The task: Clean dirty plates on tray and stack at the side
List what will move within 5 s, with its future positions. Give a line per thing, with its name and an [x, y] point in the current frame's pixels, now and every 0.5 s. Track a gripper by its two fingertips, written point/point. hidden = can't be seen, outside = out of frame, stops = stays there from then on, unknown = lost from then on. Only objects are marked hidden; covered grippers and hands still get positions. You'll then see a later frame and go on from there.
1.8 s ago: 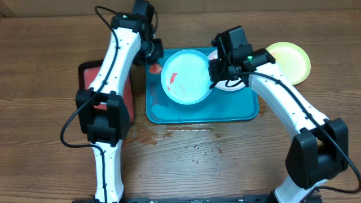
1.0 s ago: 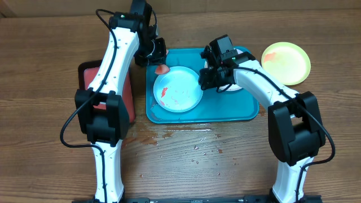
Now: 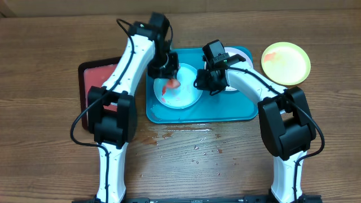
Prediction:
light blue plate: [178, 86] [178, 83] [177, 85] [177, 86] [177, 86] [177, 87] [194, 66] [201, 52] [200, 50] [196, 56] [214, 59]
pink sponge: [172, 82] [175, 86] [163, 87] [176, 81] [163, 89] [164, 74] [149, 68] [149, 65] [156, 65] stops
robot's left gripper: [174, 77]/[174, 77] [173, 82]/[173, 82] [154, 83]/[155, 83] [176, 77]/[176, 77] [159, 86]/[160, 86] [162, 70]/[162, 70] [147, 63]/[147, 63] [149, 62]/[149, 62] [155, 62]/[155, 62] stops
robot's right gripper: [205, 86]/[205, 86] [205, 86]/[205, 86] [204, 88]/[204, 88] [205, 88]/[205, 88] [205, 88]/[205, 88] [204, 88]/[204, 88] [219, 61]/[219, 61] [226, 45]/[226, 45] [218, 43]/[218, 43] [210, 47]/[210, 47] [257, 41]/[257, 41]

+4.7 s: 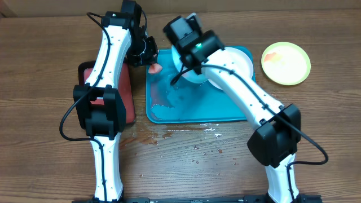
light blue plate: [194, 58] [227, 60] [259, 62] [285, 64] stops
white plate: [228, 69] [228, 69] [228, 69] [228, 69] [228, 69] [228, 69] [228, 69] [222, 72] [207, 79] stops
pink sponge: [155, 66] [155, 66] [155, 66] [155, 66] [155, 66] [155, 66] [155, 66] [164, 68] [185, 73] [194, 72] [203, 74]
robot's left gripper: [154, 63]/[155, 62] [154, 63]/[155, 63] [155, 62]/[155, 62] [155, 62]/[155, 62] [155, 62]/[155, 62] [154, 62]/[155, 62] [155, 62]/[155, 62] [163, 63]/[163, 63] [186, 69]/[186, 69] [195, 65]/[195, 65] [207, 70]/[208, 70]
robot's right gripper: [216, 47]/[216, 47] [300, 44]/[300, 44] [319, 62]/[319, 62] [296, 62]/[299, 64] [245, 76]/[250, 79] [246, 82]/[250, 85] [248, 83]/[252, 86] [239, 83]/[239, 83] [226, 84]/[237, 86] [232, 80]/[237, 81] [234, 83]/[236, 84]

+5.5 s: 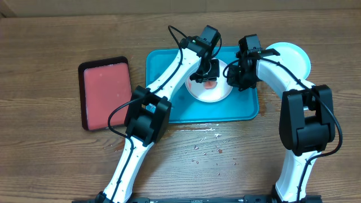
white plate: [209, 80] [209, 80] [208, 80] [208, 80] [207, 80] [207, 81] [207, 82] [208, 80] [209, 79] [211, 70] [215, 57]
pink sponge: [210, 82] [206, 82] [202, 81] [198, 80] [195, 80] [187, 59] [208, 75] [197, 75] [178, 68] [159, 63] [160, 64]
robot's left gripper: [207, 79]/[213, 78] [204, 78]/[204, 78] [183, 71]/[183, 71] [207, 67]/[207, 67] [193, 73]/[193, 73] [183, 51]/[183, 51] [213, 71]/[213, 71] [194, 68]/[194, 68] [176, 52]/[176, 52] [157, 61]/[157, 61] [162, 62]/[162, 62]
robot's right gripper: [234, 84]/[236, 84] [234, 84]/[236, 84] [231, 84]/[233, 84] [232, 84]/[234, 85] [233, 85]/[233, 85] [233, 87]/[233, 87] [233, 87]/[233, 87] [233, 87]/[233, 87] [233, 86]/[233, 86] [239, 70]/[239, 70] [238, 53]/[238, 53]

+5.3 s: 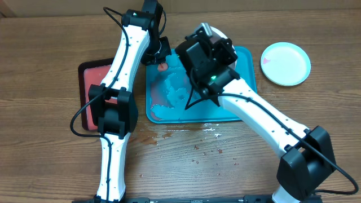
white plate: [216, 51] [223, 50] [257, 51] [305, 48] [286, 63] stops
pink sponge: [162, 65] [162, 65] [162, 65] [163, 65] [163, 66] [155, 69] [125, 76] [112, 86] [111, 91] [110, 95] [110, 95]
robot's left gripper: [162, 62]/[162, 62] [162, 62]/[162, 62] [162, 63]/[162, 62] [163, 63]/[163, 63] [163, 63]/[163, 63] [155, 67]/[156, 67] [120, 76]/[120, 75] [110, 88]/[114, 87] [104, 91]/[117, 84] [102, 74]/[130, 61] [112, 98]/[144, 89]
robot's right gripper: [230, 45]/[230, 45] [232, 49]/[232, 49] [291, 51]/[291, 51] [322, 64]/[322, 64] [311, 64]/[314, 68] [264, 66]/[272, 73] [222, 73]/[244, 78] [222, 72]/[244, 76] [222, 73]/[245, 78] [235, 88]/[262, 93] [247, 114]/[278, 115]

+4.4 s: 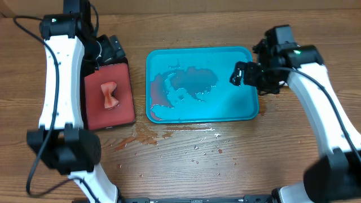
robot's left gripper: [97, 72]/[124, 57] [109, 91]/[141, 80] [104, 129]/[134, 114] [108, 128]/[137, 114] [112, 129]/[141, 116] [115, 131]/[142, 119] stops
robot's right gripper: [232, 83]/[258, 88] [246, 110]/[277, 111] [247, 113]/[277, 113] [246, 112]/[276, 113] [247, 103]/[278, 103] [249, 109]/[279, 103] [247, 113]/[276, 105] [251, 115]/[280, 107] [258, 115]/[287, 112] stops

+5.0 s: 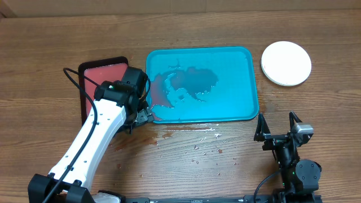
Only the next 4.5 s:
robot's left gripper: [115, 132]/[142, 121] [125, 102]/[154, 99] [112, 97]/[140, 100] [108, 108]/[138, 111] [102, 116]/[132, 117] [99, 120]/[129, 119] stops

